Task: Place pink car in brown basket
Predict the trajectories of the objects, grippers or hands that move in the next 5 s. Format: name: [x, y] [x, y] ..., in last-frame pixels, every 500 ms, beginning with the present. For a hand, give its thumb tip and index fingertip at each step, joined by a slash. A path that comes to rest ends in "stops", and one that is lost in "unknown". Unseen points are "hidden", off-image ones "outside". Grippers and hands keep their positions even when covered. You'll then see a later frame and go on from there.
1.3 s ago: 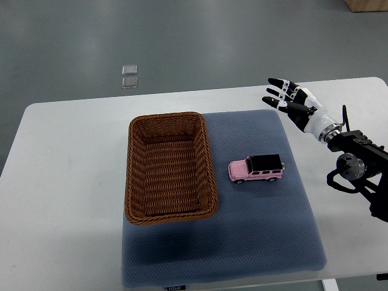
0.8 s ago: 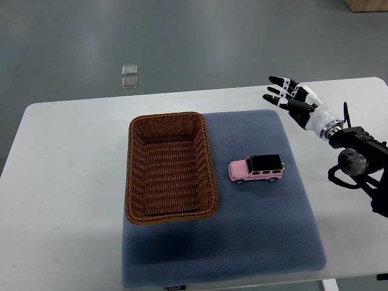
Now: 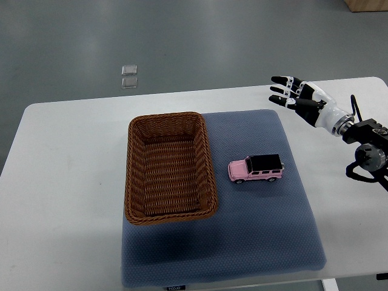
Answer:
pink toy car: [256, 169] [256, 169] [256, 169] [257, 169] [258, 169] [258, 167] [250, 130] [198, 133] [188, 156] [181, 163] [177, 157]
white and black robot hand: [281, 100]/[272, 79] [279, 121]/[265, 98] [275, 150]/[257, 127] [272, 175]/[250, 153] [269, 174]/[251, 157] [267, 170]/[251, 157] [259, 133]/[245, 119] [209, 134]/[193, 119] [193, 156]/[176, 143] [180, 163]/[161, 152] [211, 136]/[201, 121]

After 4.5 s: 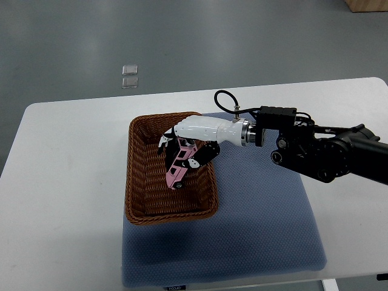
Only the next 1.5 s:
pink toy car: [180, 163] [177, 156] [173, 149] [171, 145]
white and black robot hand: [179, 163]/[159, 153] [213, 134]/[204, 119] [247, 105]/[249, 85] [267, 87]/[276, 64]

